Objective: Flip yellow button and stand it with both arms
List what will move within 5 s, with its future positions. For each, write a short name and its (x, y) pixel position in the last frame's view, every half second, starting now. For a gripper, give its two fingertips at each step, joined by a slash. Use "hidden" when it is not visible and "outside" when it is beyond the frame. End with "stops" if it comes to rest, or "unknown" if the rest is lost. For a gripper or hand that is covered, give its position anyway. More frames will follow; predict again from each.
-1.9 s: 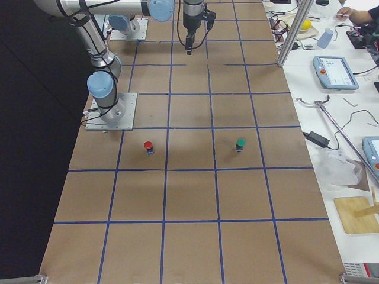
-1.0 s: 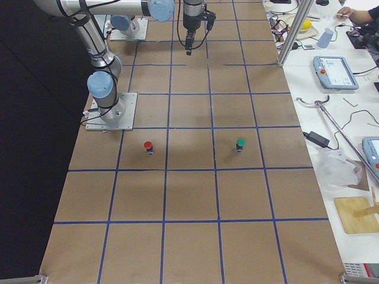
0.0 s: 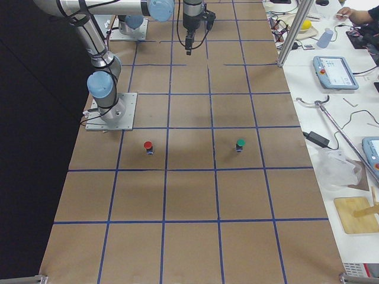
robot's left gripper: outside/(191, 4) (191, 3)/(192, 10) (193, 6)/(194, 11) (193, 6)/(194, 11) (194, 7)/(194, 10) (195, 10)/(195, 11) (194, 14)/(195, 13) (200, 14)/(200, 11) (207, 13)/(207, 9) (208, 15)/(208, 10) (209, 19)/(208, 13)
robot's right gripper: (192, 43)/(189, 55) (192, 43)/(189, 55) (192, 43)/(189, 54) (192, 43)/(189, 54) (192, 43)/(189, 55) (192, 43)/(189, 55) (194, 45)/(190, 57) (199, 44)/(194, 57) (205, 29)/(196, 44) (212, 19)/(199, 33) (212, 18)/(199, 31)

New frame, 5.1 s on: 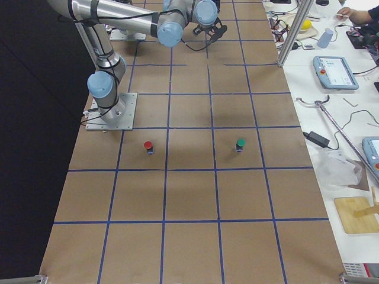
yellow push button: hidden hidden hidden hidden hidden hidden hidden (205, 51) (203, 71) (199, 104) (198, 124)
robot's left gripper: (209, 19)/(208, 13) (206, 22)/(205, 16) (205, 22)/(204, 16) (205, 21)/(204, 15) (205, 21)/(204, 15) (205, 22)/(204, 15) (206, 26)/(203, 9) (207, 32)/(205, 18) (214, 32)/(213, 26) (216, 22)/(215, 24) (211, 8)/(211, 15)
robot's right gripper: (212, 18)/(199, 31) (214, 13)/(201, 27) (214, 17)/(201, 29) (213, 17)/(201, 28) (211, 17)/(201, 25) (209, 18)/(203, 24) (210, 20)/(204, 26) (213, 36)/(207, 42) (204, 64)/(202, 71) (200, 96)/(201, 103) (199, 125)/(201, 132)

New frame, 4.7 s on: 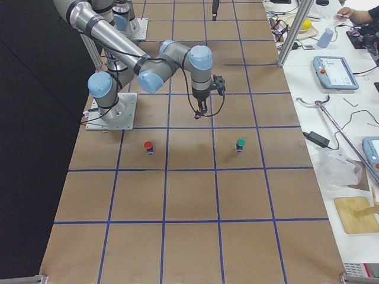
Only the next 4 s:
yellow push button: (198, 114) (197, 128) (197, 141) stops
robot's left gripper: (214, 18)/(214, 21) (209, 5)/(209, 11) outside/(203, 0) outside outside outside outside stops
robot's right gripper: (200, 107)/(202, 114) (199, 129)/(201, 136) (198, 135)/(201, 141) (199, 138)/(201, 144) (198, 138)/(201, 145) (197, 138)/(200, 147) (195, 134)/(200, 149) (193, 115)/(196, 130) (191, 71)/(189, 85)

